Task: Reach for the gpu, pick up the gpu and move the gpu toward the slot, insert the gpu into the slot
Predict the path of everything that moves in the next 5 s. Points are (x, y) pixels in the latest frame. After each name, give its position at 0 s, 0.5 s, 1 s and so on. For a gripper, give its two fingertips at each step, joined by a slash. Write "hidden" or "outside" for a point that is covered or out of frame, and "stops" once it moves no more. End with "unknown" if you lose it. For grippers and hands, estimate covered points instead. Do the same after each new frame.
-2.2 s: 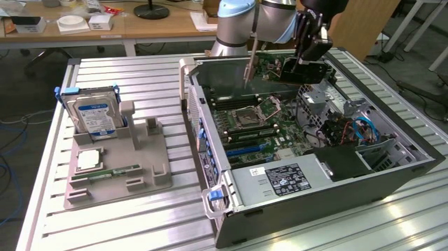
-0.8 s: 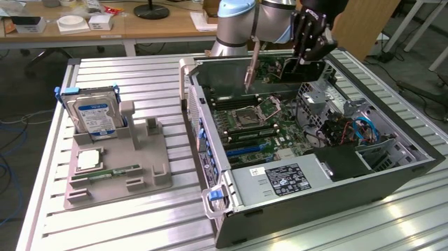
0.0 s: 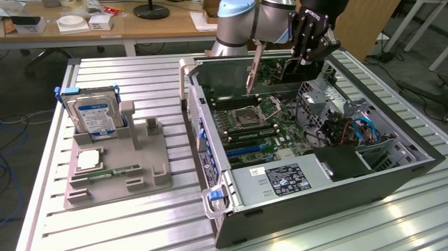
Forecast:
green graphics card: (285, 70) (285, 70) (285, 70) (283, 69) (281, 68) (278, 69) (277, 70) (277, 72) (277, 74) stops
gripper: (294, 68)/(297, 72) (293, 68)/(297, 72) (293, 68)/(297, 73) (291, 65)/(295, 70) (291, 66)/(294, 71) (288, 67)/(292, 72) (286, 68)/(290, 73) (288, 71)/(292, 76) (288, 72)/(292, 77) stops

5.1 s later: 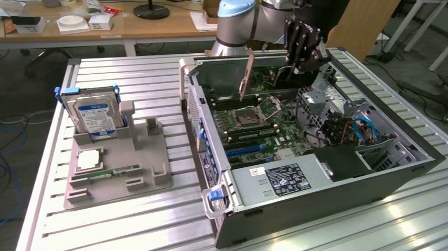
green graphics card: (277, 77) (275, 79) (274, 81) (274, 84) (273, 86) (273, 89) (272, 92) (271, 97) (270, 100) (269, 103) (268, 105)
gripper: (288, 75)/(291, 80) (289, 77)/(292, 83) (285, 78)/(288, 84) (287, 82)/(290, 87) (288, 84)/(291, 90) (287, 86)/(290, 92) (285, 90)/(288, 95) (284, 94)/(288, 99) (285, 99)/(288, 104) (283, 102)/(286, 107) (282, 102)/(285, 108)

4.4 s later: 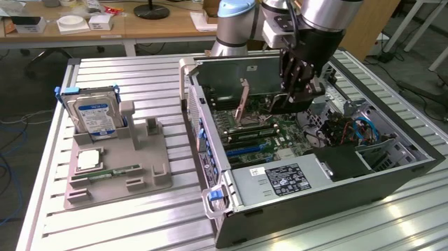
green graphics card: (270, 103) (268, 104) (267, 106) (265, 109) (263, 112) (261, 114) (259, 116) (258, 118) (255, 121) (253, 123) (252, 125)
gripper: (283, 101)/(286, 107) (282, 102)/(285, 108) (278, 103)/(281, 109) (273, 105)/(276, 110) (273, 108)/(276, 114) (273, 112)/(276, 117) (270, 113)/(273, 118) (268, 115)/(271, 120) (264, 117)/(267, 123) (263, 120)/(265, 126) (262, 123)/(264, 128)

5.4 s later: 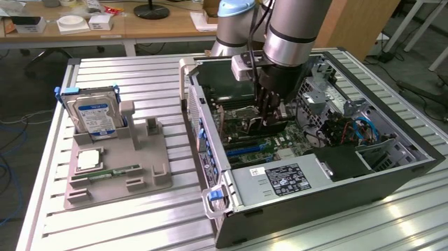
green graphics card: (251, 126) (251, 128) (250, 129) (249, 130) (249, 131) (248, 133) (248, 134) (247, 136) (246, 137) stops
gripper: (260, 123)/(263, 129) (260, 124)/(262, 130) (259, 126)/(262, 131) (258, 127)/(261, 132) (258, 128)/(261, 134) (257, 129)/(260, 134) (257, 131)/(259, 136) (256, 132)/(258, 138) (255, 134)/(257, 139) (253, 135)/(255, 141) (252, 136)/(255, 142)

